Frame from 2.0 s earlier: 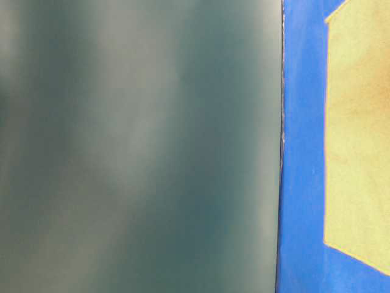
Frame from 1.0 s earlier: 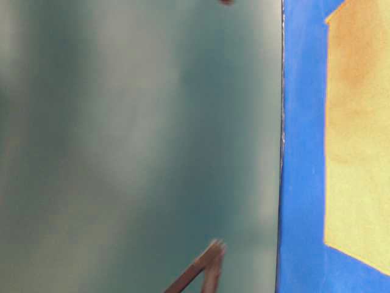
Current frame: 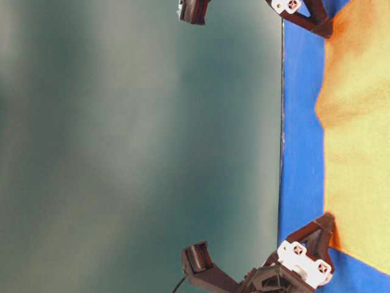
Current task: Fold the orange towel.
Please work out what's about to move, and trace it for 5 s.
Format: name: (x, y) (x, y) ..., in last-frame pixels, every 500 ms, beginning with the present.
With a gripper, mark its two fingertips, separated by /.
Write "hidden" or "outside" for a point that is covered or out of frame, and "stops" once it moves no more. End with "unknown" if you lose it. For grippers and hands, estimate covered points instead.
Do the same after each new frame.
orange towel: (360, 133) (355, 134) (348, 136) (346, 134) (361, 131) (379, 134) (383, 138) (383, 138) (383, 138) (383, 138) (384, 145)
left gripper: (327, 213)/(333, 216) (319, 218)/(324, 222) (304, 222)/(309, 225) (304, 225)/(310, 228) (346, 243)/(351, 248) (388, 262)/(389, 268) outside outside (358, 267)/(387, 287) (359, 261)/(388, 272) (375, 267)/(389, 279)
right gripper: (328, 38)/(333, 32) (320, 35)/(325, 30) (307, 32)/(311, 28) (304, 19)/(309, 15) (313, 5)/(318, 1) outside outside outside outside outside outside

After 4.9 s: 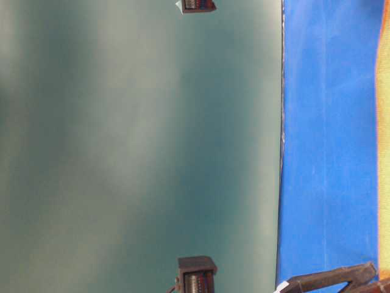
orange towel: (384, 144) (383, 148) (371, 153) (329, 151) (309, 149) (290, 109) (293, 76) (313, 25) (347, 24) (345, 62) (346, 89)
left gripper: (374, 266)/(389, 280) (381, 271)/(389, 277) (354, 271)/(358, 277) (269, 267)/(275, 274) (221, 251)/(227, 257) (225, 158)/(235, 164) (224, 52)/(235, 58) (245, 0)/(257, 0) (315, 14)/(325, 14) (360, 76)/(364, 81) (368, 129)/(373, 139)
right gripper: outside outside outside outside outside (223, 56)/(228, 51) (218, 111)/(223, 107) (238, 69)/(243, 65) (261, 78)/(265, 73) (268, 109)/(273, 105) (270, 125)/(274, 121)

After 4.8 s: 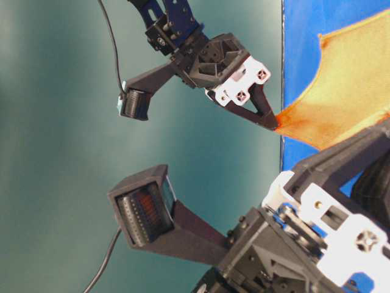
orange towel: (344, 87) (350, 92) (355, 96) (355, 96) (355, 96) (355, 96) (355, 96) (355, 99) (354, 103) (349, 105) (338, 107)
left gripper: (389, 117)/(389, 125) (324, 152)/(339, 167) (253, 201)/(275, 222) (194, 263)/(204, 286) (190, 280)/(199, 286) (225, 179)/(233, 184) (288, 144)/(295, 148) (320, 135)/(325, 139) (319, 144)/(324, 147) (308, 149)/(313, 153) (286, 152)/(291, 155)
right gripper: (274, 130)/(278, 126) (262, 116)/(267, 112) (244, 81)/(250, 76) (219, 15)/(227, 10) outside (239, 34)/(244, 30) (297, 46)/(303, 41) (327, 58)/(331, 52) (324, 65)/(328, 60) (309, 69)/(314, 64) (283, 72)/(287, 68)

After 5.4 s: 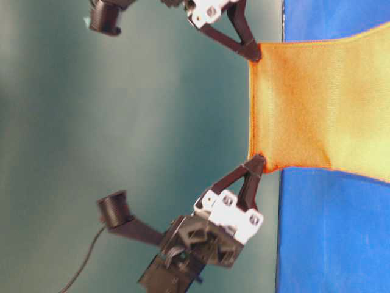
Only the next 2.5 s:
orange towel: (323, 106) (344, 99) (361, 100) (367, 101) stops
left gripper: (259, 154)/(265, 159) (310, 160)/(317, 165) (365, 171)/(369, 177) outside outside outside
right gripper: (256, 62)/(261, 57) (307, 36)/(312, 31) (363, 30)/(367, 25) outside outside outside

